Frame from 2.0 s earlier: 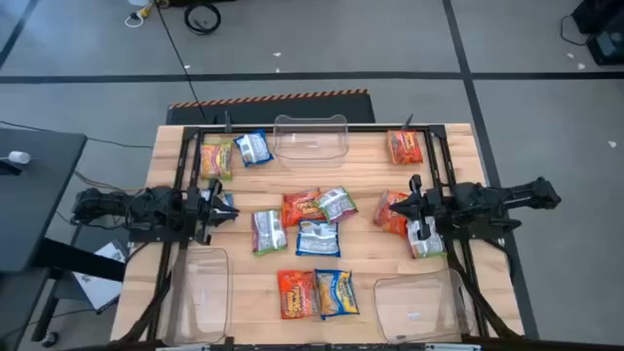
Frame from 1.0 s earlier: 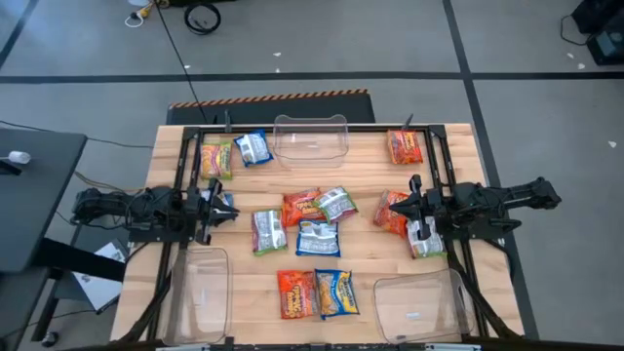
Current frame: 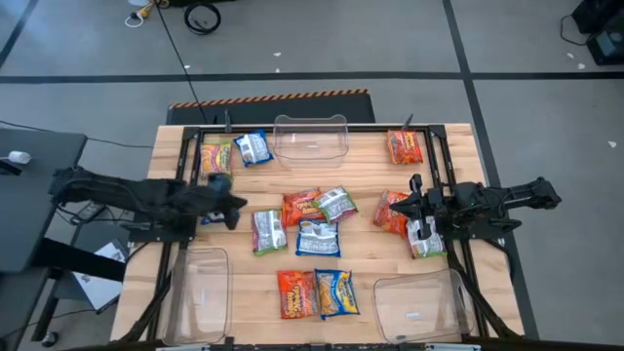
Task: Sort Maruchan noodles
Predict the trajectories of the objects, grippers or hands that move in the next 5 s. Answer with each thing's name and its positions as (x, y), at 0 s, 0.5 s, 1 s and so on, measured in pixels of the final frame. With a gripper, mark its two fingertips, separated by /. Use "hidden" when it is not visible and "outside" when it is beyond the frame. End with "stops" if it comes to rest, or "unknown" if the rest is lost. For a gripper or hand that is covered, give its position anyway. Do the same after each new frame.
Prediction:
green noodle packet: (269, 232) (269, 232) (271, 231) (273, 231) (276, 231) (276, 231) (275, 229) (276, 225) (279, 221) (272, 231) (245, 255)
orange noodle packet: (303, 207) (303, 207) (303, 207) (304, 206) (305, 205) (305, 205) (306, 203) (306, 200) (306, 195) stops
robot's left gripper: (248, 205)/(249, 206) (250, 234)/(259, 234) (252, 236)/(262, 234) (257, 235)/(266, 232) (261, 240)/(269, 238) (261, 244)/(268, 251) (271, 241)/(264, 249) (281, 238)/(273, 247) (282, 228)/(282, 228) (281, 225)/(281, 225) (232, 265)/(232, 265)
robot's right gripper: (389, 206)/(389, 205) (389, 206)/(389, 205) (389, 206)/(389, 205) (389, 205)/(389, 204) (389, 205)/(389, 204) (397, 193)/(397, 192) (405, 180)/(405, 179) (405, 181)/(405, 179) (407, 179)/(407, 178) (410, 183)/(410, 182) (416, 179)/(416, 178)

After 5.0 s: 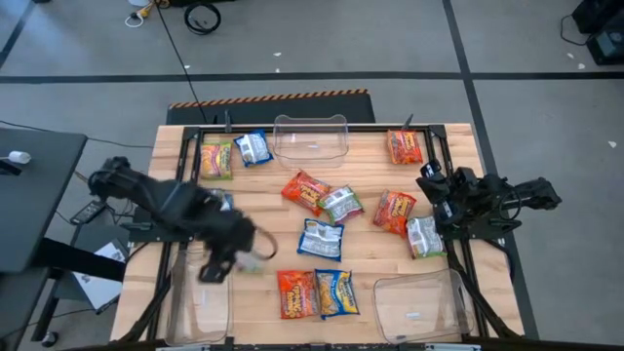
green noodle packet: (245, 255) (204, 314) hidden hidden hidden (209, 302) stops
green noodle packet: (216, 161) (216, 161) (216, 161) (216, 161) (216, 161) (216, 161) (216, 161) (216, 161) (215, 161) (213, 163) (217, 179)
robot's left gripper: (232, 265)/(232, 265) (192, 324)/(192, 324) (187, 325)/(187, 326) (203, 341)/(203, 341) (214, 333)/(215, 337) (232, 247)/(240, 255) (232, 181)/(241, 185) (226, 161)/(239, 163) (221, 163)/(233, 164) (221, 166)/(222, 166) (230, 173)/(231, 173)
robot's right gripper: (416, 179)/(416, 178) (413, 177)/(413, 176) (408, 207)/(408, 207) (403, 222)/(403, 222) (398, 222)/(398, 222) (391, 202)/(391, 201) (378, 198)/(378, 193) (372, 194)/(375, 185) stops

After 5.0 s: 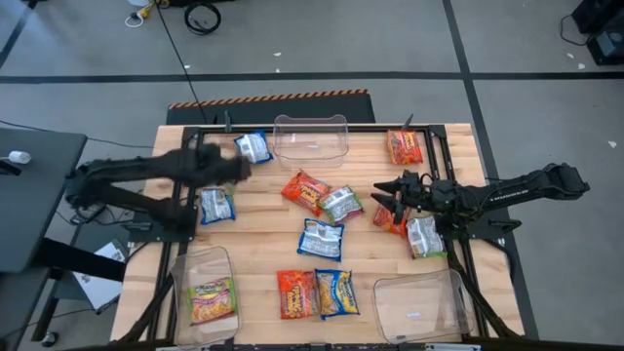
green noodle packet: (217, 179) (211, 223) (205, 266) (209, 295) (207, 271) (201, 267) (194, 264) (190, 266) (192, 267) (203, 269) (206, 270)
robot's left gripper: (230, 173)/(231, 173) (252, 239)/(252, 239) (224, 300)/(224, 300) (194, 303)/(194, 303) (202, 273)/(202, 273) (191, 275)/(191, 275) (179, 262)/(179, 262) (172, 267)/(172, 267) (178, 272)/(171, 273) (179, 263)/(174, 281) (188, 257)/(199, 268)
robot's right gripper: (371, 193)/(374, 184) (372, 214)/(370, 203) (371, 211)/(370, 201) (370, 203)/(371, 194) (371, 192)/(374, 184) (374, 178)/(378, 171) (348, 178)/(353, 167) (322, 186)/(327, 175) (303, 187)/(309, 176) (301, 197)/(306, 186) (300, 206)/(303, 195)

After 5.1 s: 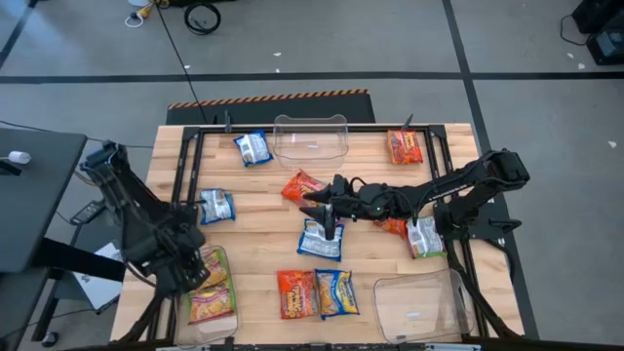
green noodle packet: (212, 300) (212, 303) (217, 309) (219, 312) (219, 311) (218, 308) (218, 306) (218, 305) (218, 305) (222, 302) (222, 301)
clear plastic container: (205, 296) (206, 297) (208, 296) (209, 295) (209, 294) (209, 291) (208, 288) (208, 288) (208, 288) (211, 284) (212, 284)
robot's left gripper: (189, 255)/(199, 266) (189, 257)/(198, 268) (187, 257)/(195, 267) (196, 274)/(201, 286) (195, 271)/(203, 278) (192, 262)/(202, 267) (196, 259)/(197, 259) (195, 257)/(195, 257) (198, 258)/(209, 261) (205, 256)/(217, 258) (206, 260)/(206, 261)

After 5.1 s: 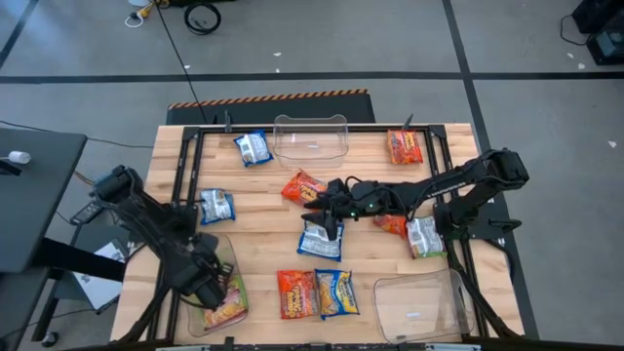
green noodle packet: (222, 301) (222, 300) (222, 299) (221, 297) (221, 297) (221, 297) (221, 298) (218, 300) (211, 290) (198, 284) (196, 282)
robot's left gripper: (206, 258)/(206, 258) (209, 243)/(209, 243) (205, 241)/(206, 243) (200, 244)/(204, 249) (212, 288)/(215, 301) (214, 282)/(223, 290) (205, 280)/(215, 286) (211, 288)/(216, 292) (203, 273)/(203, 273) (192, 260)/(193, 260) (199, 266)/(202, 269)
robot's right gripper: (302, 215)/(304, 205) (301, 212)/(304, 203) (301, 213)/(304, 204) (298, 211)/(300, 201) (299, 227)/(301, 215) (305, 240)/(306, 227) (305, 238)/(306, 225) (305, 236)/(307, 224) stops

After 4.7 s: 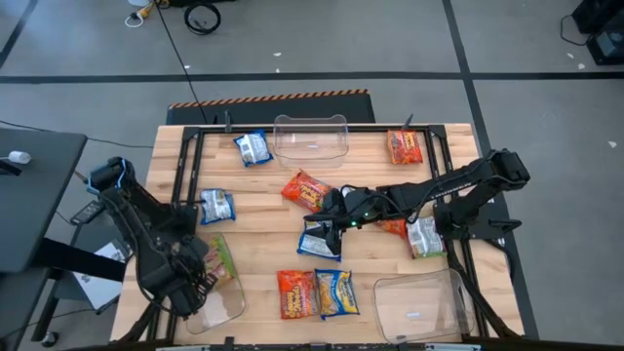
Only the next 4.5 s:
green noodle packet: (341, 205) (341, 205) (341, 205) (341, 205) (340, 205) (339, 205) (328, 209) (312, 218) (303, 220) (281, 220)
orange noodle packet: (306, 192) (306, 192) (306, 192) (306, 192) (306, 192) (306, 192) (300, 190) (292, 190) (291, 189) (287, 186)
blue noodle packet: (321, 240) (321, 240) (321, 240) (321, 240) (321, 240) (321, 240) (319, 241) (312, 251) (309, 253) (299, 252)
robot's left gripper: (194, 264)/(196, 265) (204, 259)/(207, 264) (262, 274)/(264, 278) (249, 293)/(250, 296) (243, 308)/(243, 312) (296, 249)/(298, 255) (278, 215)/(280, 222) (275, 230)/(278, 237) (259, 227)/(262, 234) (246, 228)/(251, 239)
robot's right gripper: (305, 231)/(307, 220) (304, 238)/(305, 225) (307, 248)/(309, 236) (324, 288)/(320, 274) (328, 293)/(323, 279) (346, 224)/(349, 211) (330, 212)/(335, 201) (313, 225)/(316, 213) (335, 218)/(342, 210) (298, 217)/(305, 209)

